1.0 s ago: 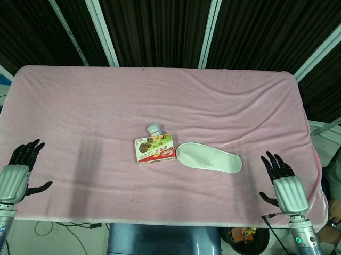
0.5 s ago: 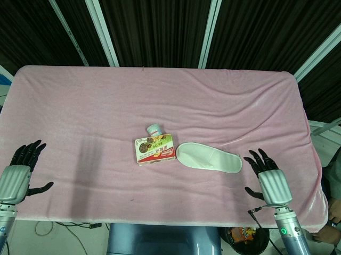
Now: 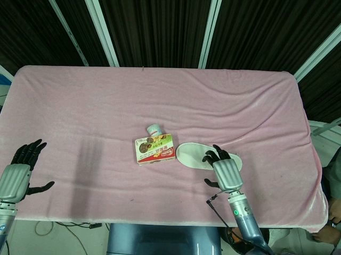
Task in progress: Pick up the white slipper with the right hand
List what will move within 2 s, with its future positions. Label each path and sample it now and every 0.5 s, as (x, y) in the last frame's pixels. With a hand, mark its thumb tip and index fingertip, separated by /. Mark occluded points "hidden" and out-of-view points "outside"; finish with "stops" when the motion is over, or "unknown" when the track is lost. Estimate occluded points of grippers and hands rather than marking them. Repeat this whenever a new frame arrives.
white slipper: (208, 158) (208, 158) (209, 157) (209, 157) (212, 150)
right robot hand: (205, 180)/(203, 161) (197, 172)/(196, 156) (202, 160)/(204, 153) (203, 161)/(205, 157) (207, 155)/(211, 154)

